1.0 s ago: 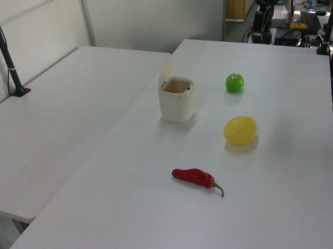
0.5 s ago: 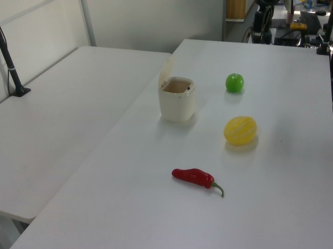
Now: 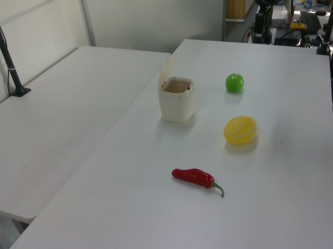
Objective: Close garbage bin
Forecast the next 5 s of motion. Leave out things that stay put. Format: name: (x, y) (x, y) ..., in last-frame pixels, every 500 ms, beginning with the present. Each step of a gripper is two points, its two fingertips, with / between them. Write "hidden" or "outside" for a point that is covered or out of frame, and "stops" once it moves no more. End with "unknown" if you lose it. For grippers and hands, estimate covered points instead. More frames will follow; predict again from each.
white garbage bin lid: (166, 72) (166, 72) (166, 72) (166, 72) (166, 72) (166, 72) (166, 72) (167, 72) (172, 76) (175, 82) (176, 85)
gripper: (264, 35)/(258, 43) (261, 42)/(260, 42) (258, 43)/(258, 43) (225, 38)/(225, 38) (193, 34)/(193, 34) (169, 42)/(169, 42) (162, 53)/(162, 53) (165, 57)/(165, 57) (174, 68)/(173, 68) (179, 80)/(179, 80) (180, 85)/(180, 85)

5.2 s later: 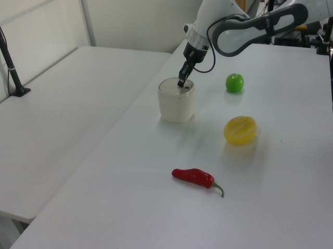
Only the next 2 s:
gripper: (180, 85)/(180, 86) (180, 84)/(180, 84) (203, 66)/(203, 66) (242, 54)/(242, 54) (267, 44)/(267, 45)

